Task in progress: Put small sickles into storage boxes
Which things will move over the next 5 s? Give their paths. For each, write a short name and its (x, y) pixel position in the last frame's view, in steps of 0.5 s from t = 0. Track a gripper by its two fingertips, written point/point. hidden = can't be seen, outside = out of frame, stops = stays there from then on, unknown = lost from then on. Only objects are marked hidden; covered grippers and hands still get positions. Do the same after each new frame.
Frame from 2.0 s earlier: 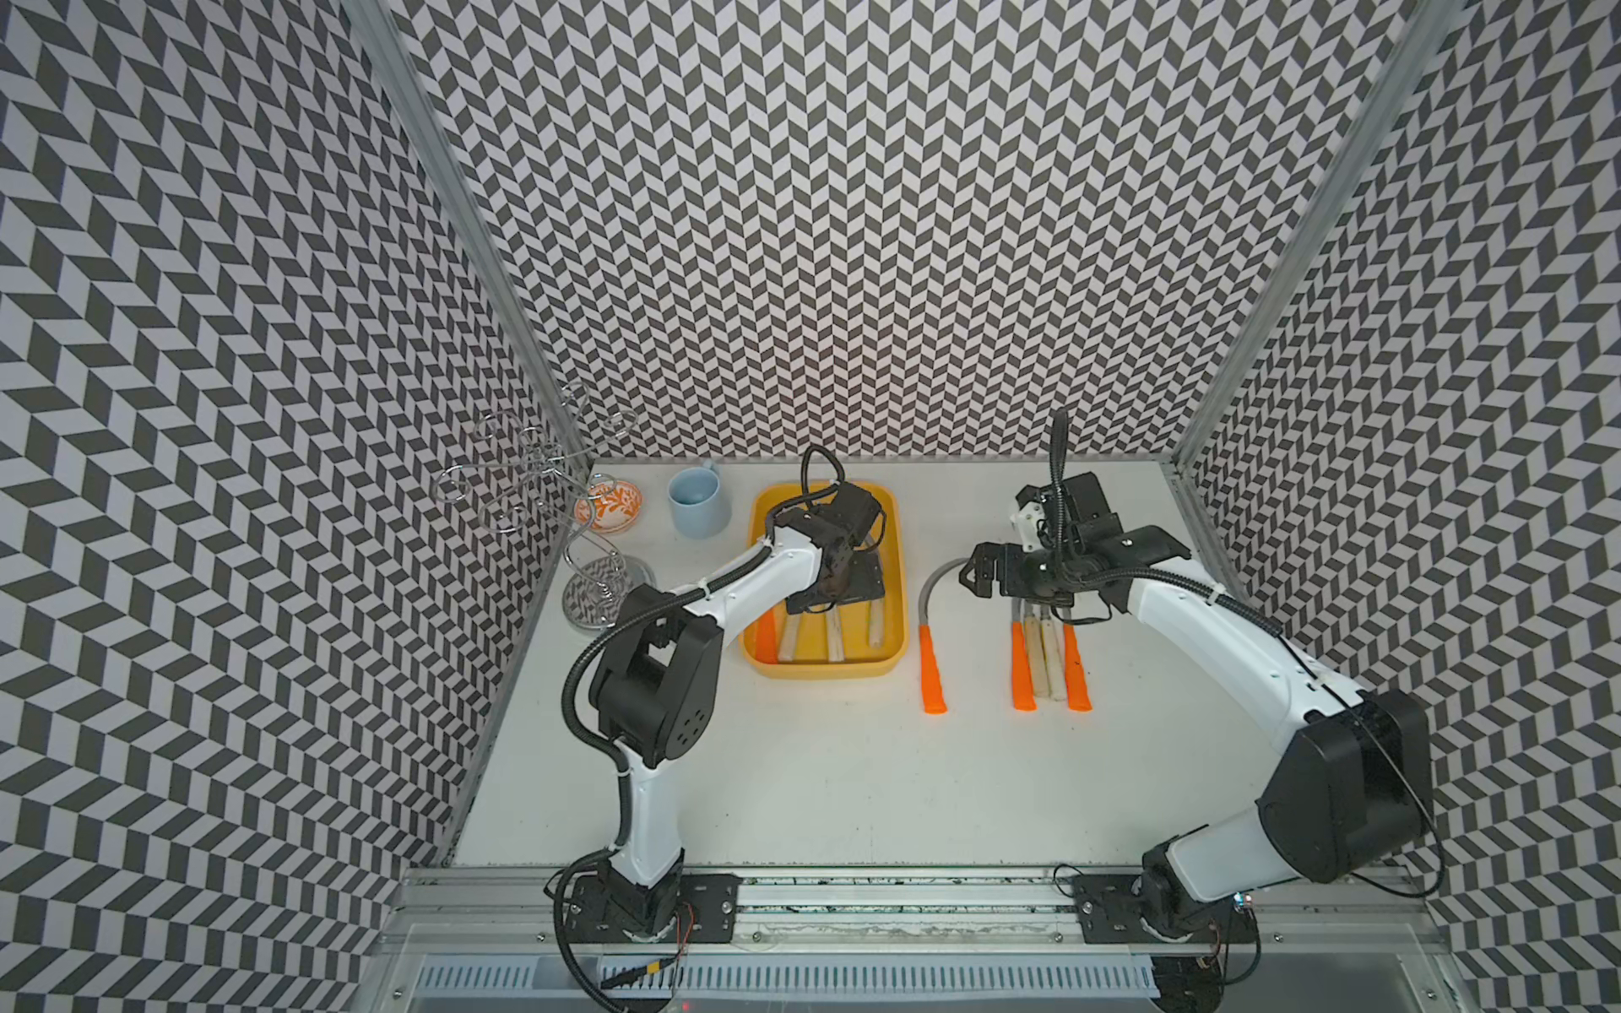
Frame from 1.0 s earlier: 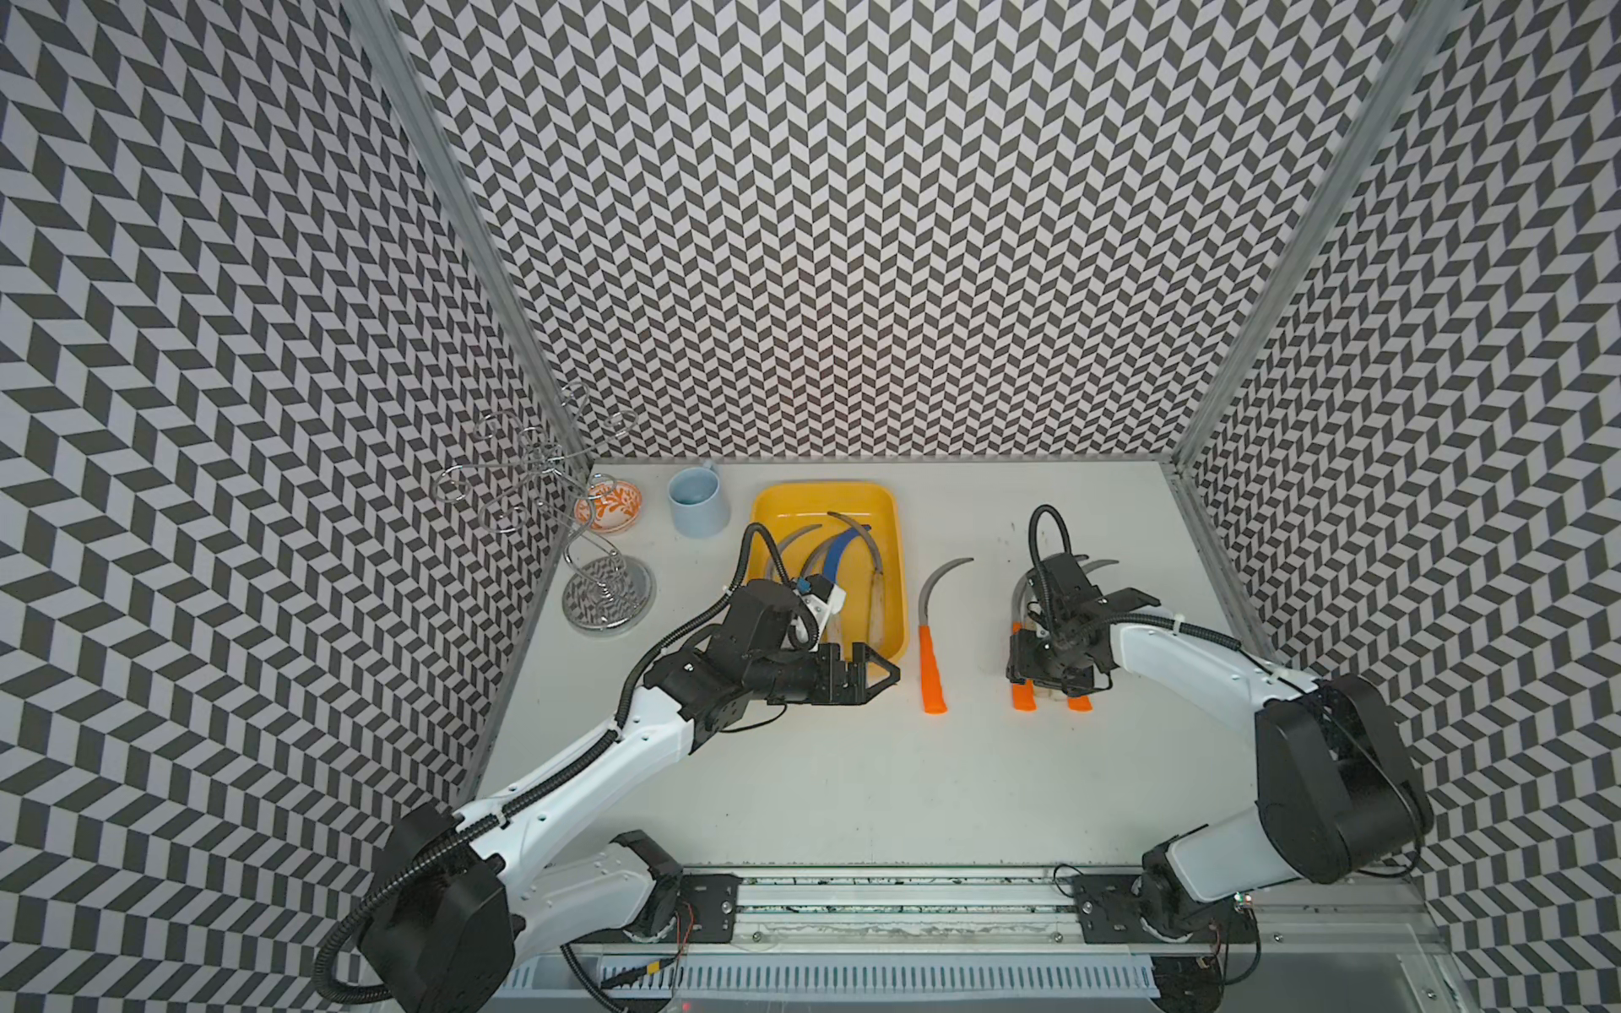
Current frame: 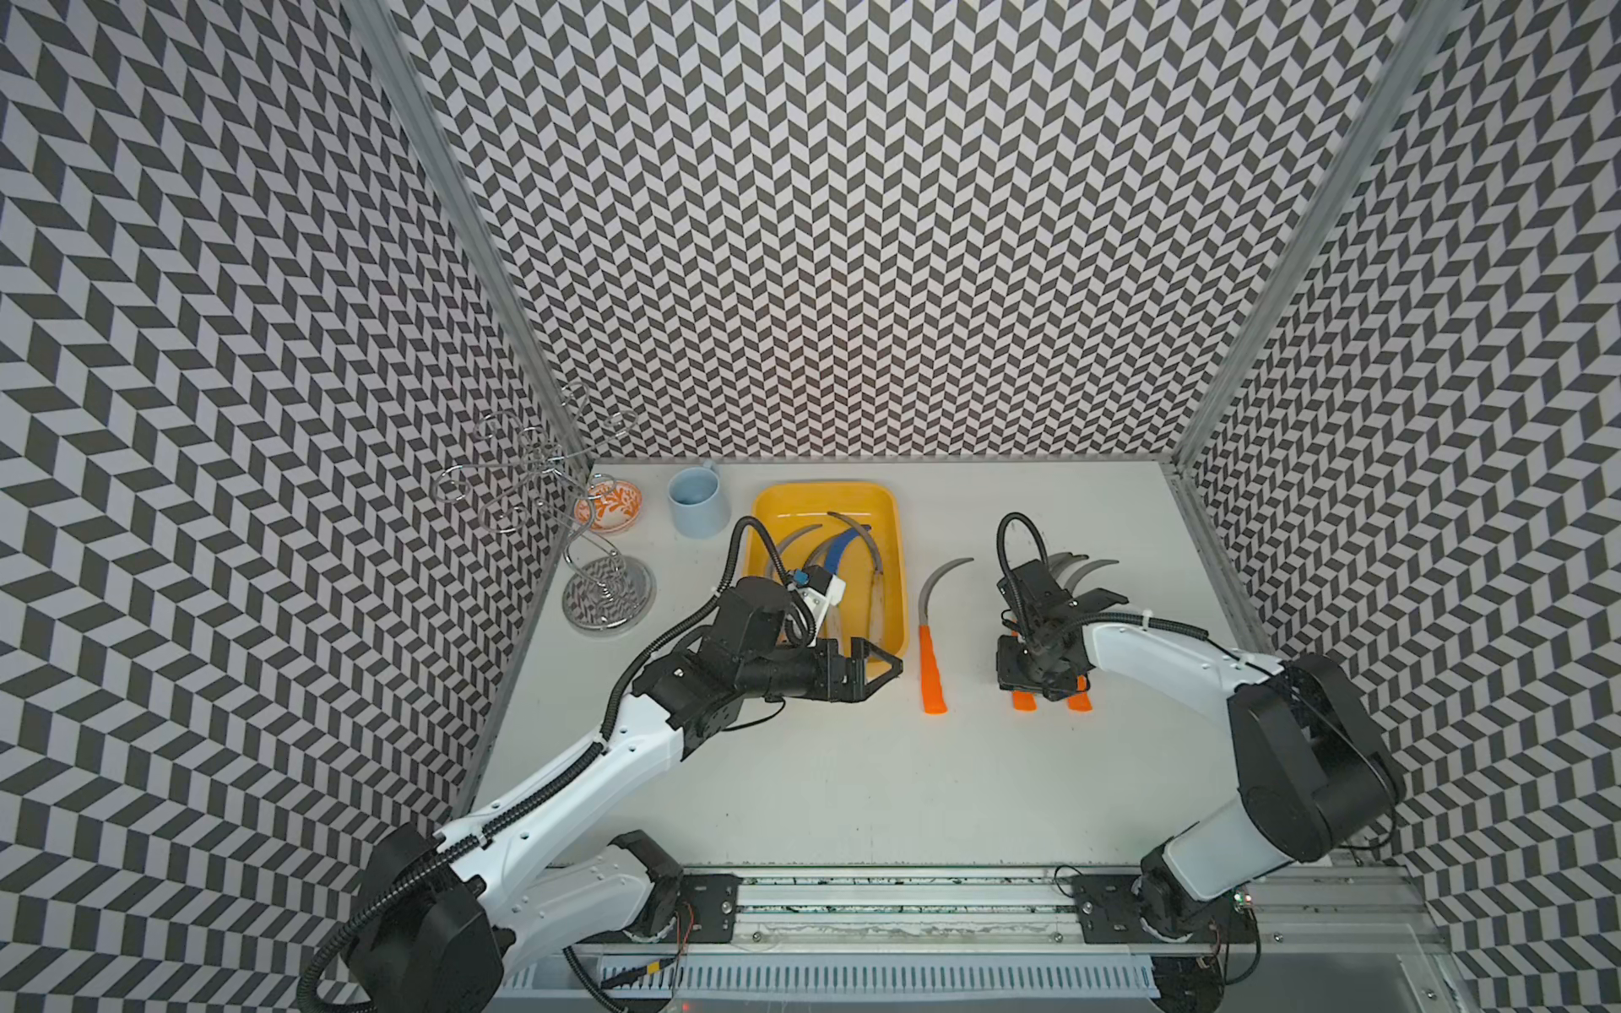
orange-handled sickle: (1026, 633) (1022, 628) (1017, 623) (1013, 618) (994, 590) (959, 556) (909, 549) (872, 568) (856, 583) stops
robot's left gripper: (856, 665)/(901, 667) (851, 665)/(896, 668) (848, 657)/(893, 659) (845, 630)/(890, 632) (831, 620)/(877, 616) (800, 601)/(845, 592) (771, 605)/(815, 591) (764, 633)/(806, 617) (761, 642)/(803, 624) (768, 641)/(808, 621) (826, 661)/(869, 647)
robot's right gripper: (1002, 679)/(1029, 681) (997, 675)/(1024, 677) (1003, 670)/(1017, 671) (998, 659)/(1012, 660) (981, 637)/(996, 637) (947, 592)/(962, 591) (892, 592)/(906, 590) (855, 615)/(869, 612) (846, 624)/(861, 621) (830, 606)/(882, 596) (891, 609)/(951, 600)

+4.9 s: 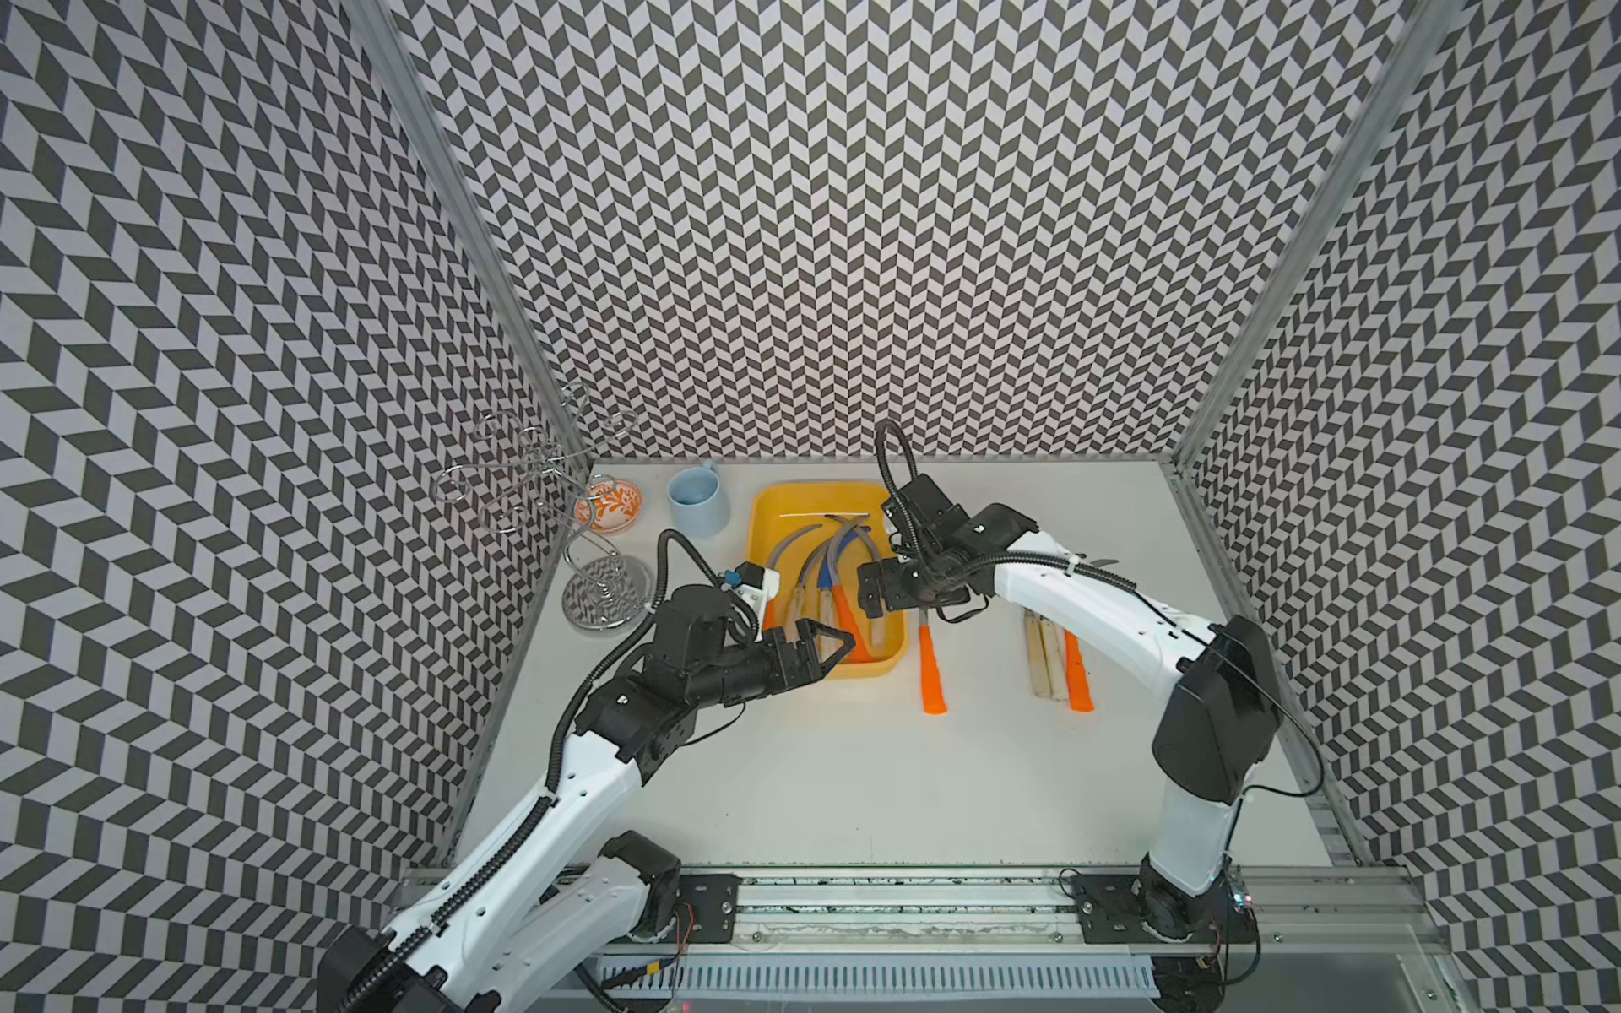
wooden-handled sickle: (1041, 626) (1041, 626) (1040, 625) (1034, 623) (1028, 620) (1022, 617) (1016, 609) (998, 585) (954, 553) (897, 545) (879, 567)
robot's left gripper: (810, 656)/(852, 641) (869, 676)/(913, 668) (889, 714)/(937, 712) (886, 711)/(935, 711) (884, 709)/(933, 709) (878, 708)/(928, 710) (868, 705)/(921, 707) (835, 653)/(887, 650) (803, 630)/(855, 623) (765, 625)/(816, 613) (757, 651)/(806, 636)
robot's right gripper: (865, 599)/(924, 589) (952, 629)/(1014, 626) (988, 651)/(1049, 651) (995, 657)/(1041, 657) (1002, 668)/(1037, 667) (1010, 664)/(1020, 664) (1008, 662)/(1019, 662) (986, 634)/(998, 634) (945, 595)/(957, 594) (885, 597)/(896, 595) (865, 622)/(875, 620)

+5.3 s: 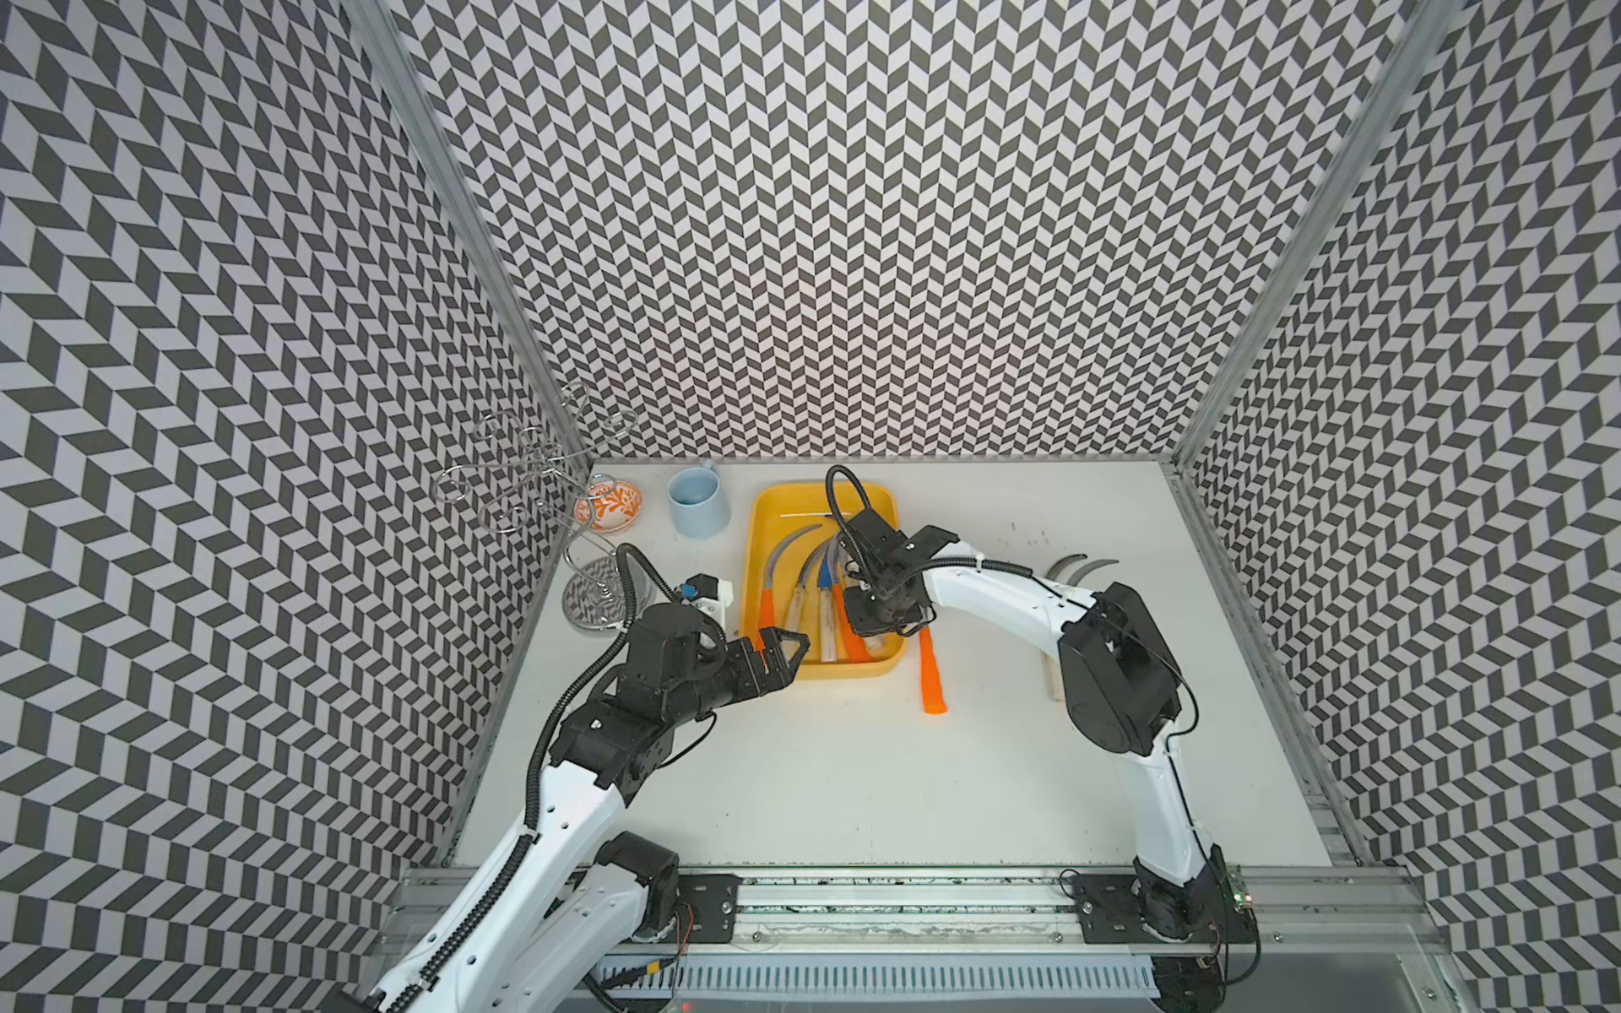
orange-handled sickle: (935, 633) (935, 633) (935, 633) (935, 633) (935, 633) (935, 633) (937, 633) (949, 633) (954, 616) (947, 582) (902, 557)
robot's left gripper: (757, 657)/(806, 641) (761, 660)/(810, 643) (783, 668)/(829, 653) (803, 708)/(849, 697) (803, 722)/(849, 712) (803, 722)/(848, 711) (803, 721)/(848, 710) (804, 719)/(849, 708) (813, 696)/(859, 684) (815, 665)/(862, 655) (778, 634)/(827, 620)
robot's right gripper: (859, 626)/(869, 624) (852, 627)/(877, 620) (858, 612)/(916, 598) (897, 658)/(956, 645) (920, 685)/(954, 678) (923, 678)/(946, 675) (927, 685)/(943, 683) (940, 682)/(954, 680) (948, 665)/(963, 664) (939, 628)/(954, 626) (892, 600)/(907, 598)

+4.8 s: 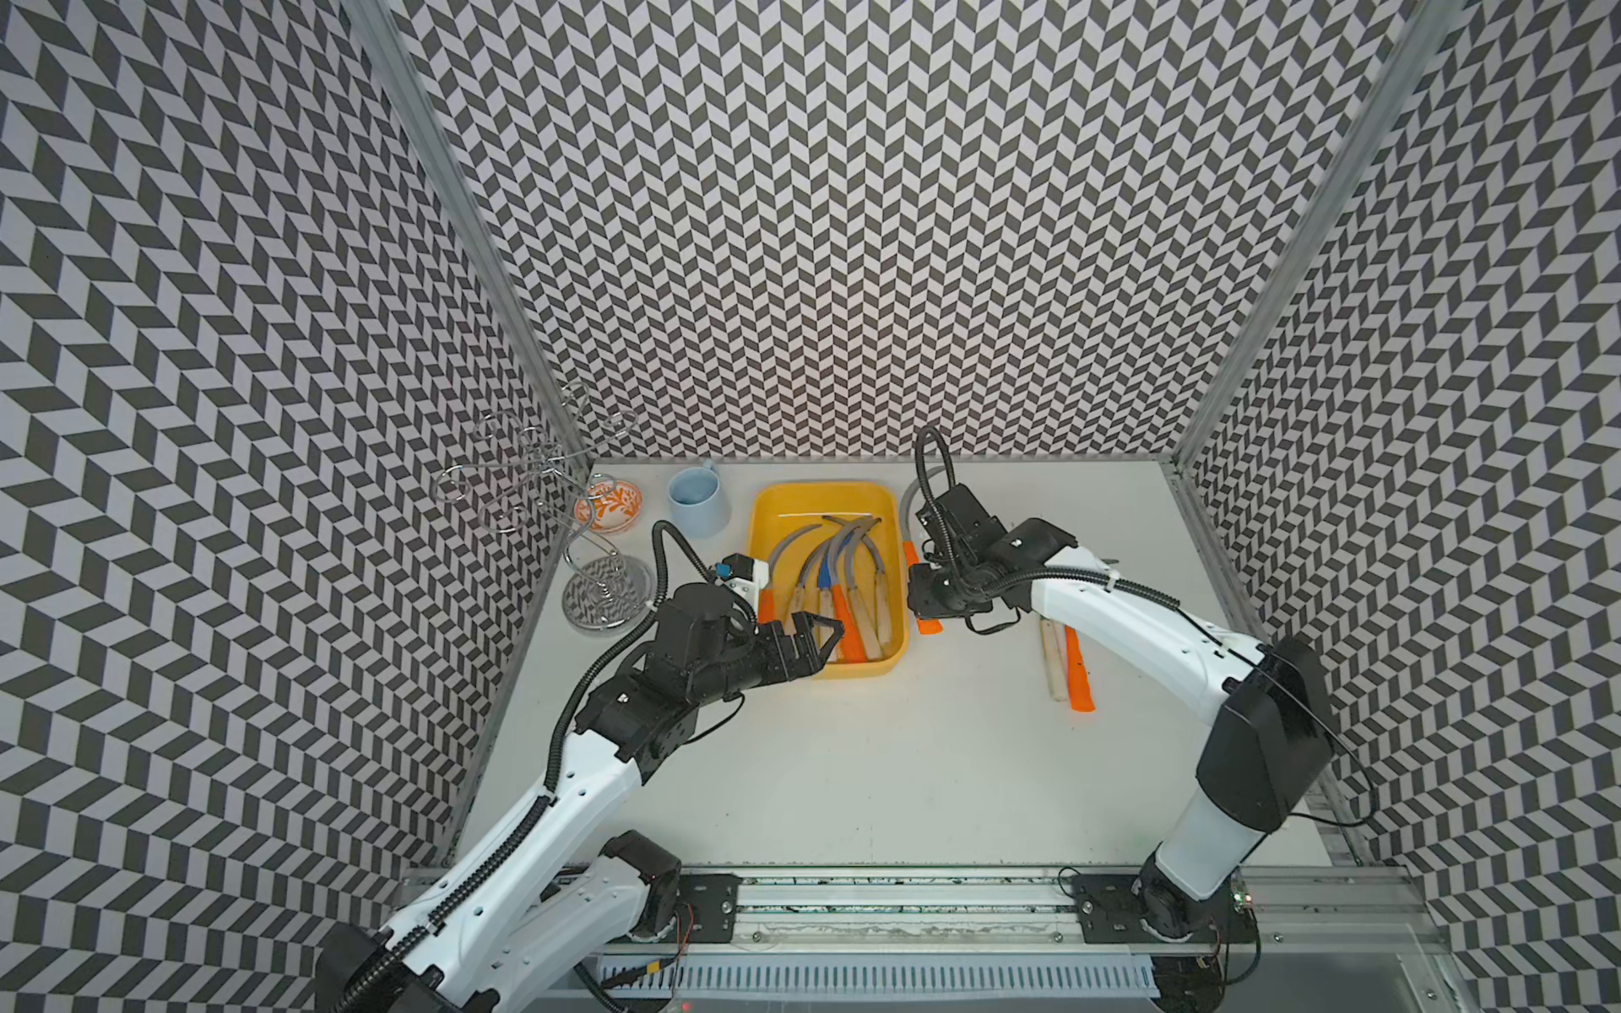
orange-handled sickle: (922, 555) (864, 563) (825, 579) (816, 587) stops
robot's left gripper: (793, 639)/(841, 628) (753, 634)/(802, 616) (743, 667)/(790, 645) (743, 682)/(788, 659) (752, 684)/(795, 660) (788, 686)/(829, 666) (852, 708)/(900, 696) (895, 727)/(947, 723) (896, 725)/(948, 722) (894, 720)/(945, 717) (886, 712)/(938, 709)
robot's right gripper: (912, 602)/(927, 600) (854, 605)/(869, 603) (819, 628)/(832, 625) (803, 632)/(823, 629) (797, 626)/(851, 614) (864, 605)/(921, 598) (946, 630)/(1005, 629) (1004, 653)/(1065, 657) (1021, 670)/(1061, 672) (1032, 668)/(1043, 668) (1030, 669)/(1042, 670)

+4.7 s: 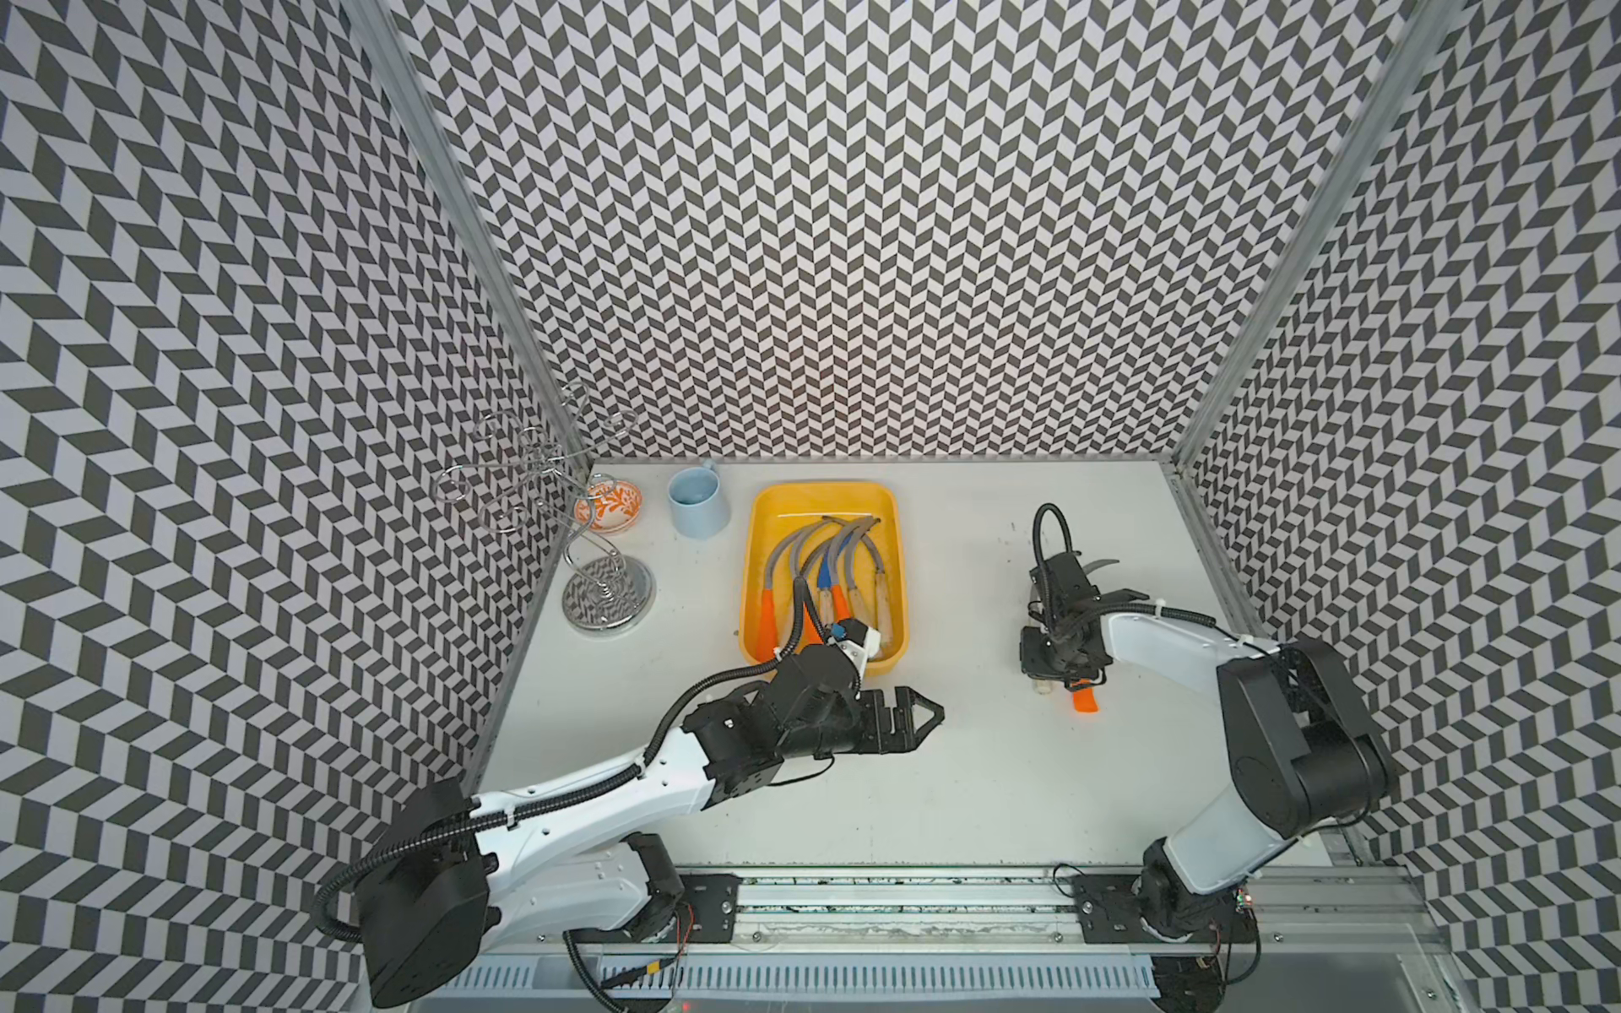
wooden-handled sickle: (1046, 623) (1040, 615) (1016, 588) (945, 561) (877, 547) (823, 577) (795, 590) stops
robot's left gripper: (891, 717)/(942, 713) (879, 710)/(930, 706) (849, 670)/(900, 662) (804, 647)/(854, 634) (761, 650)/(811, 634) (738, 688)/(786, 669) (735, 704)/(783, 683) (744, 695)/(793, 676) (775, 695)/(816, 676) (827, 704)/(871, 692) (865, 717)/(914, 712)
robot's right gripper: (1031, 667)/(1043, 668) (1028, 666)/(1040, 666) (1002, 633)/(1014, 634) (943, 596)/(955, 595) (875, 594)/(887, 592) (817, 634)/(828, 631) (791, 636)/(804, 633) (784, 635)/(819, 627) (838, 622)/(897, 612) (945, 637)/(1006, 638) (1016, 651)/(1079, 661)

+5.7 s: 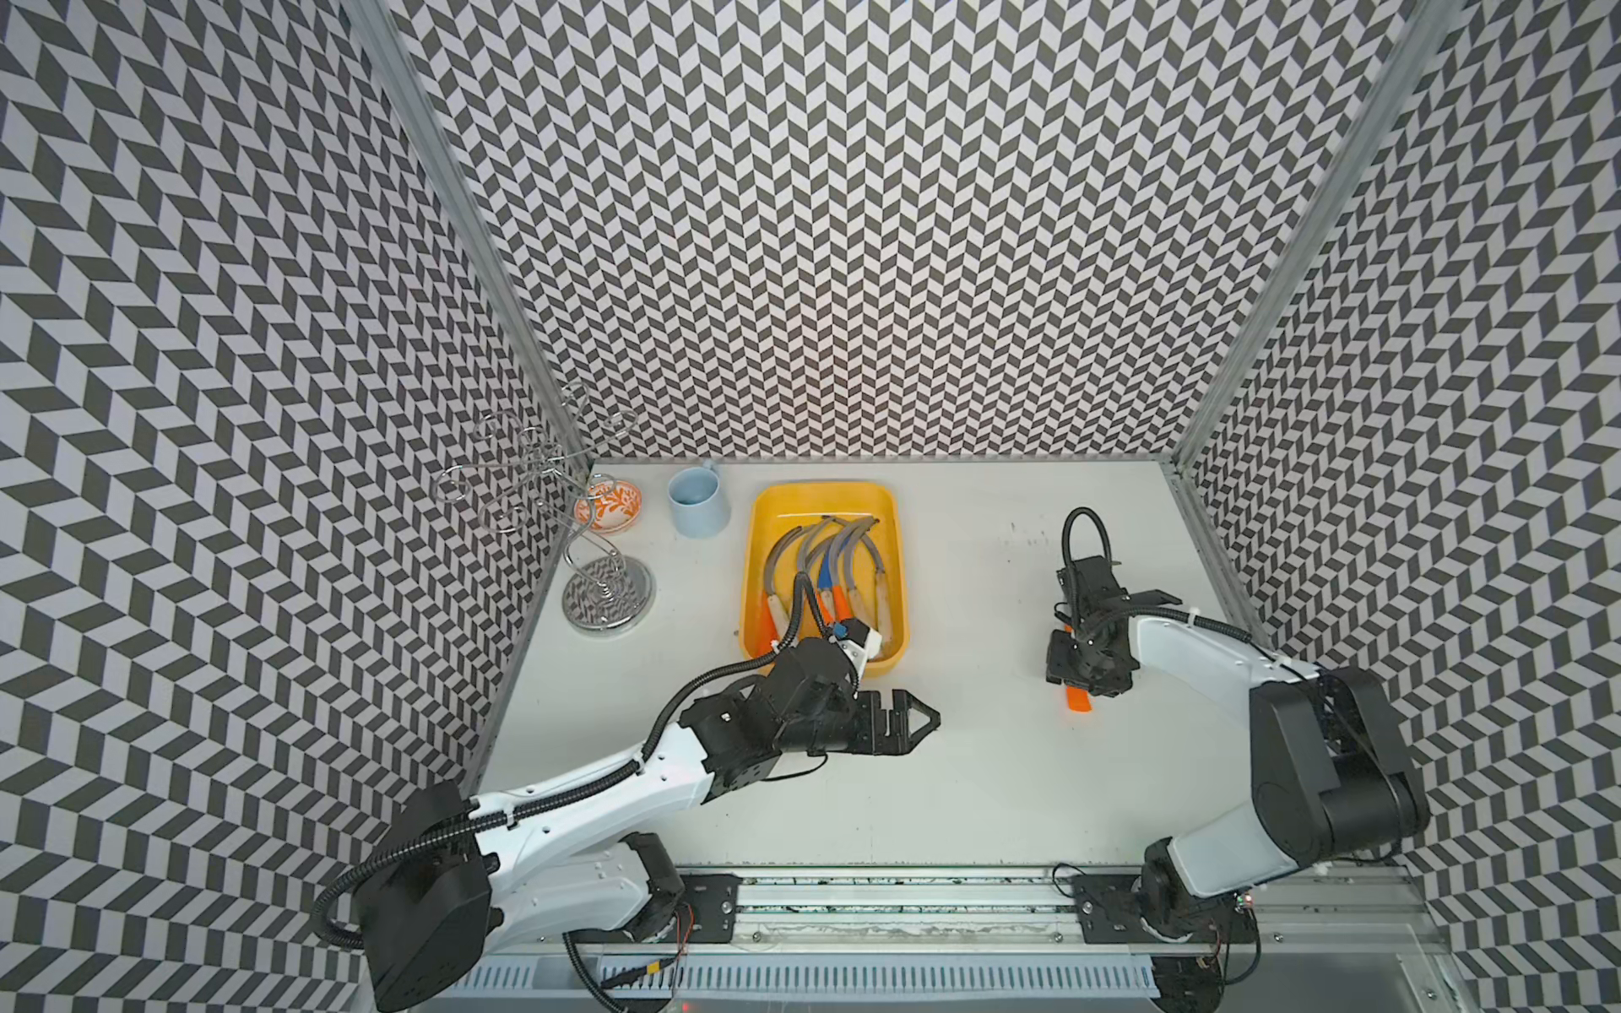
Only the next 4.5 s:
orange-handled sickle: (1079, 633) (1077, 632) (1078, 620) (1077, 597) (1010, 567) (918, 553) (860, 573) (856, 586) stops
robot's left gripper: (888, 721)/(939, 721) (885, 715)/(936, 714) (881, 707)/(933, 706) (880, 681)/(932, 680) (844, 654)/(896, 647) (781, 638)/(830, 625) (744, 663)/(790, 642) (744, 667)/(790, 646) (736, 647)/(786, 630) (673, 617)/(732, 597)
robot's right gripper: (1054, 674)/(1085, 680) (1056, 679)/(1073, 683) (1059, 673)/(1075, 676) (1055, 641)/(1072, 644) (995, 611)/(1011, 611) (906, 605)/(921, 604) (854, 615)/(868, 612) (835, 631)/(883, 619) (934, 571)/(993, 568) (1060, 605)/(1122, 612)

